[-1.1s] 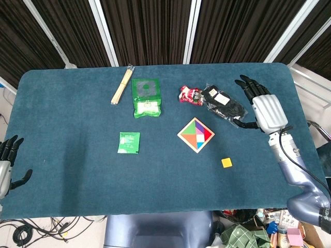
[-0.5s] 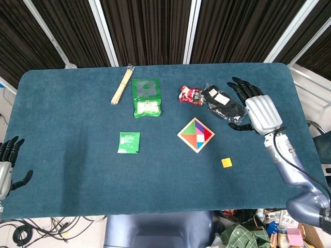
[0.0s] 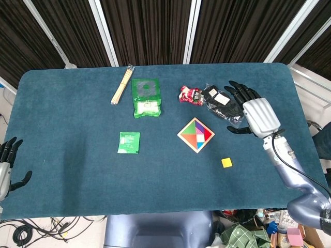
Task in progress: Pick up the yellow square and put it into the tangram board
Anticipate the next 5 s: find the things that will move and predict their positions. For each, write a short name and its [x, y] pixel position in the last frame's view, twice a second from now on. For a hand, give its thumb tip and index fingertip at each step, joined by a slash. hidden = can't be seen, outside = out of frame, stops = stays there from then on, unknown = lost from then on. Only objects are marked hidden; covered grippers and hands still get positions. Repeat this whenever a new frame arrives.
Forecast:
yellow square piece: [227, 163] [227, 163] [227, 163] [227, 163] [227, 163] [227, 163] [226, 163] [225, 162] [222, 146] [199, 135] [197, 136]
right robot hand: [228, 128]/[224, 87] [233, 149]/[221, 114] [238, 174]/[224, 144] [230, 177]/[216, 151] [228, 171]/[215, 146] [224, 169]/[213, 148] [226, 168]/[214, 147] [225, 167]/[215, 148] [222, 152]/[216, 130] [198, 140]/[191, 119] [195, 142]/[189, 121]

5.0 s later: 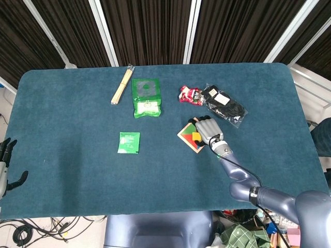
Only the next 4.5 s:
right robot hand: [195, 142]/[189, 121] [199, 142]/[192, 122] [199, 143]/[192, 123] [199, 143]/[193, 123] [198, 143]/[192, 123] [199, 142]/[191, 123] [199, 142]/[192, 123] [199, 142]/[192, 123] [199, 143]/[191, 124] [203, 145]/[195, 121]

